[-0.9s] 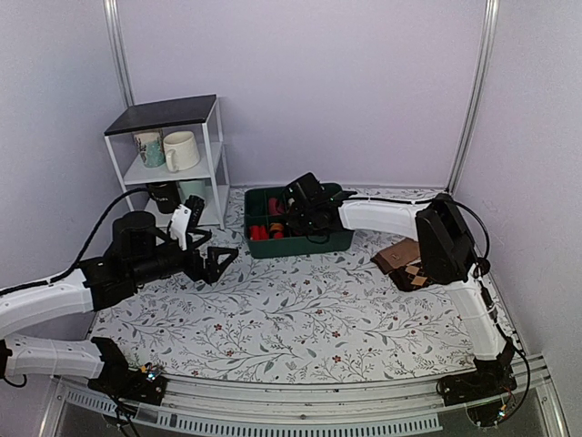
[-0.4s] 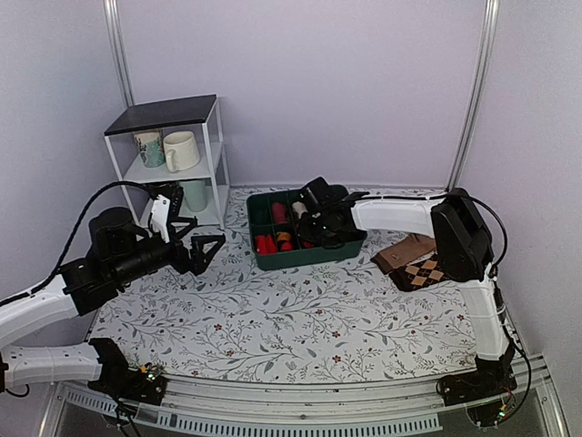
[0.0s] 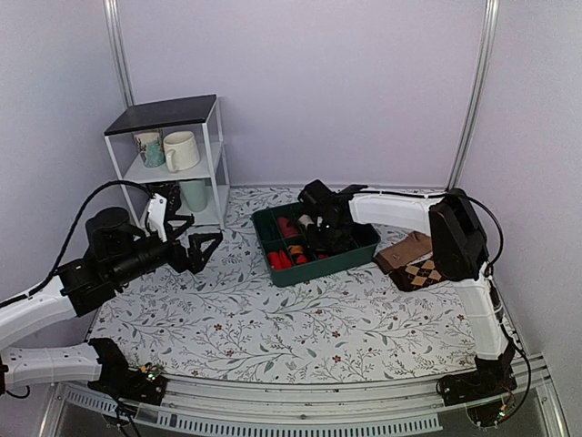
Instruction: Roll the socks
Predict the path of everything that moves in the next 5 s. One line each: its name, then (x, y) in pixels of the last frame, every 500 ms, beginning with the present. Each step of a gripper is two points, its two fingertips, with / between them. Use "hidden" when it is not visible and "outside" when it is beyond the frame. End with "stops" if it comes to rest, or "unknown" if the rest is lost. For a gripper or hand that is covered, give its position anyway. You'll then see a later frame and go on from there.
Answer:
green divided tray: (315, 239) (315, 239) (315, 239) (315, 239) (315, 239) (315, 239) (315, 239) (315, 239) (318, 242) (336, 219) (345, 214)
rolled red sock: (318, 249) (318, 249) (318, 249) (318, 249) (318, 249) (318, 249) (318, 249) (318, 249) (324, 251) (335, 227) (343, 221)
robot's left gripper: (193, 219)/(221, 236) (194, 221)/(222, 237) (193, 222)/(222, 238) (198, 229)/(228, 243) (207, 231)/(238, 243) (213, 230)/(243, 243) (212, 227)/(242, 241) (209, 228)/(239, 242) (207, 231)/(237, 245) (203, 229)/(234, 244) (198, 230)/(228, 244)
robot's right gripper: (320, 250)/(323, 250) (311, 248)/(328, 248) (310, 242)/(329, 242) (331, 214)/(352, 217) (346, 225)/(360, 224) (347, 213)/(365, 206) (352, 198)/(368, 194) (346, 208)/(360, 205) (353, 211)/(354, 211) (379, 207)/(380, 208) (375, 191)/(398, 208)

